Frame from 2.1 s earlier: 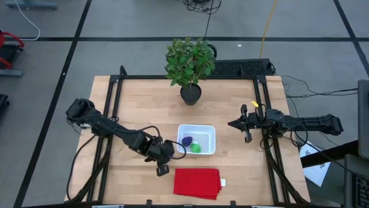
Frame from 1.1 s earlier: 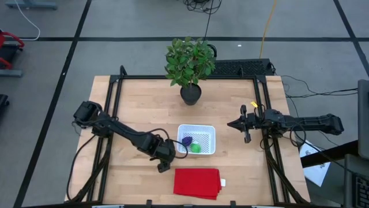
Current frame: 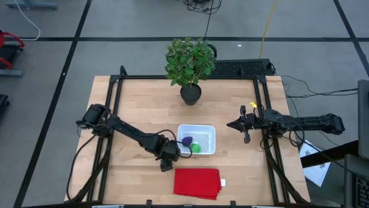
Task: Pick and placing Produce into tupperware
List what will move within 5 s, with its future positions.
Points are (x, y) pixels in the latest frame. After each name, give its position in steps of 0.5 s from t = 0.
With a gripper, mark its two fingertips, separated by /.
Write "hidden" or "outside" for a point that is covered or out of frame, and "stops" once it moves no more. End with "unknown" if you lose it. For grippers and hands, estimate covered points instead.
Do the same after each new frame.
purple toy eggplant: hidden hidden hidden hidden hidden hidden hidden (162, 148) (160, 138) (158, 128) (158, 126)
robot's left gripper: (166, 149)/(169, 163) (167, 148)/(170, 162) (167, 149)/(168, 158) (166, 150)/(166, 154) (165, 150)/(165, 154) (166, 146)/(167, 150) (162, 148)/(161, 152) (162, 148)/(161, 153) (161, 136)/(160, 141) (160, 123)/(159, 127) (161, 125)/(160, 130)
robot's right gripper: (227, 125)/(227, 125) (227, 125)/(227, 125) (227, 125)/(227, 125) (227, 125)/(227, 125) (227, 125)/(227, 125) (227, 125)/(227, 125) (227, 125)/(227, 125) (227, 124)/(227, 124) (227, 120)/(227, 120) (231, 115)/(231, 115) (229, 117)/(229, 117)

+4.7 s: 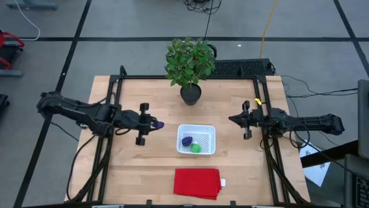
purple toy eggplant: (157, 124) (159, 128) (171, 128) (183, 128) (194, 129) (199, 130) (202, 132) (201, 132) (197, 134) stops
robot's left gripper: (160, 123)/(160, 128) (161, 126)/(160, 131) (173, 124)/(172, 129) (188, 124)/(187, 128) (196, 128)/(195, 133) (201, 130)/(199, 134) (204, 132)/(202, 136) (203, 130)/(201, 134) (198, 133)/(196, 137) stops

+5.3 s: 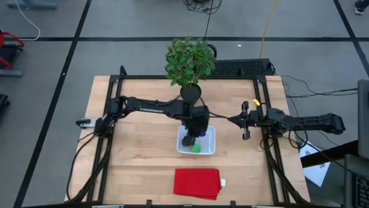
robot's left gripper: (199, 133)/(198, 137) (202, 135)/(201, 138) (204, 135)/(202, 139) (205, 134)/(204, 138) (204, 136)/(202, 140) (204, 135)/(202, 138) (205, 134)/(201, 140) (205, 131)/(202, 137) (199, 123)/(198, 124) (193, 119)/(193, 119) (181, 115)/(181, 115)

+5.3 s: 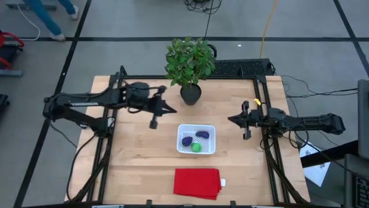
robot's left gripper: (178, 112)/(178, 112) (155, 114)/(155, 114) (148, 119)/(148, 119) (140, 120)/(140, 120) (143, 123)/(143, 123) (144, 131)/(144, 131) (144, 134)/(144, 134) (146, 130)/(146, 130) stops

